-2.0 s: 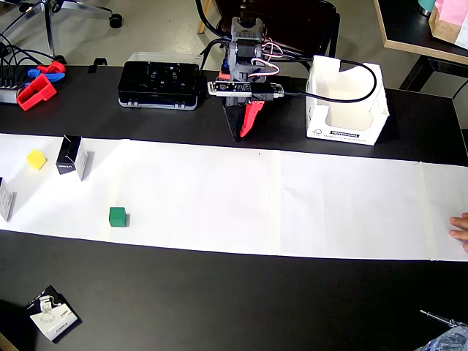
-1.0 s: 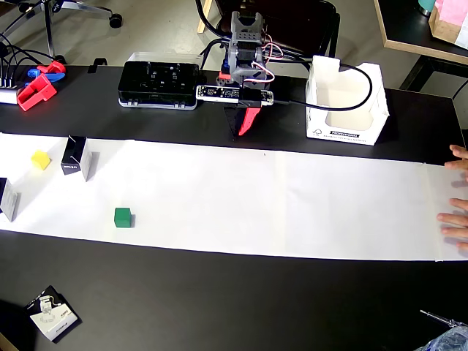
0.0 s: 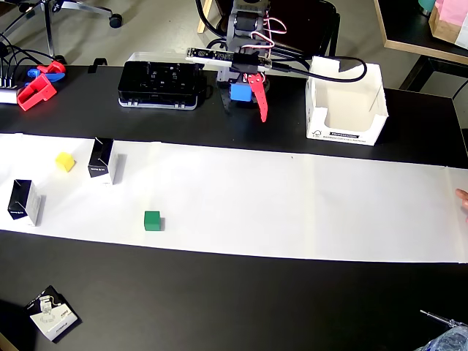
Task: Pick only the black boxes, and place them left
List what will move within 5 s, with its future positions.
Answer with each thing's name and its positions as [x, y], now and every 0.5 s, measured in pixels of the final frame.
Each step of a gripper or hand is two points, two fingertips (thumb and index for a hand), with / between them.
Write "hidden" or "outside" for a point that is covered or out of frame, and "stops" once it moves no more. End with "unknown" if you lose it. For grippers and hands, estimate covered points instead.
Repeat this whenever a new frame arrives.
black and white box: [103, 161] [123, 163] [144, 165] [177, 154] [229, 125] [295, 87] [346, 69] [358, 91] [360, 96] stops
black and white box: [24, 203] [42, 205] [62, 207] [80, 209] [96, 210] [116, 212] [136, 213] [153, 214] [168, 214] [182, 215] [198, 219]
black and white box: hidden hidden hidden hidden [9, 159] [19, 159] [34, 160] [48, 161] [60, 162] [72, 162] [85, 163]
green cube: [152, 221] [173, 223] [197, 225] [218, 226] [235, 227] [256, 228] [277, 229] [294, 230] [309, 231] [322, 231] [337, 231]
yellow cube: [65, 162] [83, 163] [102, 165] [120, 166] [135, 167] [154, 168] [173, 169] [189, 170] [204, 171] [217, 171] [231, 171]
orange cube: hidden [0, 200] [10, 202] [24, 203] [38, 205] [55, 206] [73, 207] [88, 209] [102, 209] [115, 210] [130, 211]
hand on the left: [467, 192]/[456, 192] [467, 185]/[461, 190] [467, 184]/[461, 191] [467, 184]/[458, 192] outside outside [467, 192]/[464, 198] outside outside [463, 187]/[460, 201] [467, 190]/[464, 203]
hand on the right: outside [467, 170]/[465, 152] [466, 165]/[464, 147] [465, 162]/[462, 146] [465, 166]/[458, 155] [465, 167]/[456, 152] [466, 166]/[457, 148] [466, 165]/[458, 151] [461, 162]/[462, 143] outside [459, 165]/[461, 146]
gripper: [230, 123]/[263, 127] [173, 111]/[223, 128] [131, 134]/[181, 151] [161, 184]/[195, 194] [192, 157]/[207, 161] [314, 99]/[330, 97] [348, 86]/[363, 86] [351, 88]/[389, 85] [289, 96]/[335, 89] [215, 136]/[263, 145] [184, 188]/[240, 199]

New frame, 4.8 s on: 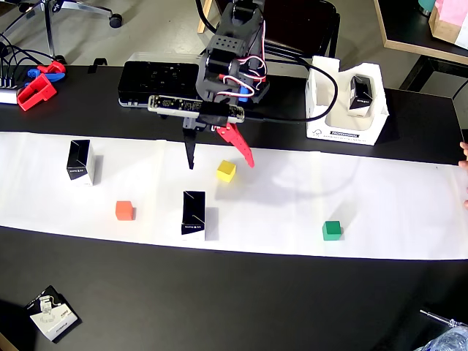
black and white box: [194, 216] [205, 225] [218, 231] [230, 235] [236, 237] [237, 237] [238, 218] [295, 133] [352, 68] [349, 69] [341, 83]
black and white box: [80, 162] [92, 163] [105, 163] [118, 164] [125, 165] [130, 165] [133, 165] [144, 166] [156, 167] [167, 168] [178, 168]
green cube: [332, 230] [345, 231] [358, 231] [371, 232] [377, 232] [381, 233] [385, 233] [394, 233] [405, 234] [415, 234] [424, 234]
yellow cube: [226, 171] [239, 172] [253, 172] [265, 173] [272, 174] [277, 174] [280, 174] [291, 175] [303, 176] [313, 177] [324, 177]
orange cube: [124, 211] [137, 211] [151, 212] [164, 213] [172, 214] [177, 214] [180, 214] [192, 215] [204, 216] [216, 217] [227, 217]
hand on the left: [467, 190]/[464, 203] outside outside outside outside [459, 195]/[453, 208] outside outside outside [461, 190]/[459, 202] outside
hand on the right: [458, 164]/[461, 145] [460, 166]/[461, 147] [463, 170]/[462, 150] [464, 172]/[463, 153] [458, 172]/[457, 151] [457, 171]/[456, 151] [463, 172]/[462, 151] [464, 168]/[464, 149] [461, 160]/[463, 141] [465, 155]/[464, 137] [463, 162]/[463, 143]
gripper: [196, 168]/[251, 179] [175, 207]/[230, 218] [217, 217]/[220, 217] [224, 180]/[268, 178] [207, 235]/[254, 232] [225, 259]/[262, 258] [224, 241]/[241, 242] [303, 144]/[322, 142] [352, 73]/[367, 65] [349, 84]/[363, 82] [339, 85]/[371, 80]

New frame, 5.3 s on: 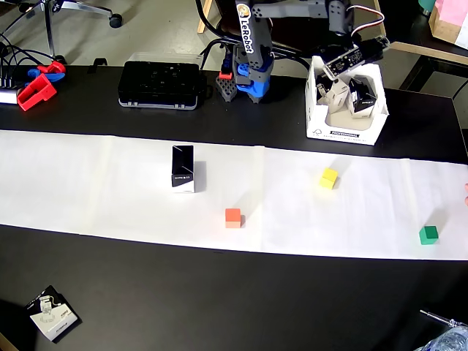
black and white box: [183, 169] [194, 170] [206, 170] [222, 166] [259, 141] [296, 117] [327, 101] [349, 98] [359, 103] [359, 112] [360, 112]
green cube: [429, 235] [438, 235] [447, 236] [455, 236] [458, 234] [462, 232] [464, 230] hidden hidden hidden [467, 229]
yellow cube: [328, 178] [339, 179] [349, 180] [359, 181] [367, 182] [375, 182] [383, 183] [391, 184] [400, 185] [409, 186] [421, 187]
orange cube: [233, 218] [245, 219] [257, 220] [268, 221] [277, 221] [286, 222] [295, 223] [305, 224] [315, 225] [326, 226] [341, 227]
hand on the left: [466, 186]/[465, 200] outside outside outside outside outside [459, 201]/[459, 216] [462, 213]/[461, 230] [463, 211]/[462, 227] [459, 201]/[461, 215] [451, 196]/[451, 211]
hand on the right: outside outside outside [455, 165]/[455, 147] [458, 167]/[458, 149] [460, 169]/[460, 150] [461, 172]/[458, 153] [461, 179]/[449, 159] [462, 182]/[445, 159] [464, 180]/[448, 155] [461, 171]/[456, 153]
gripper: [336, 85]/[375, 71] [235, 108]/[285, 111] [190, 149]/[239, 159] [200, 167]/[246, 172] [218, 186]/[240, 188] [255, 152]/[272, 153] [328, 95]/[345, 93] [345, 95]/[361, 94] [343, 104]/[376, 106] [362, 109]/[396, 92] [303, 101]/[303, 101]

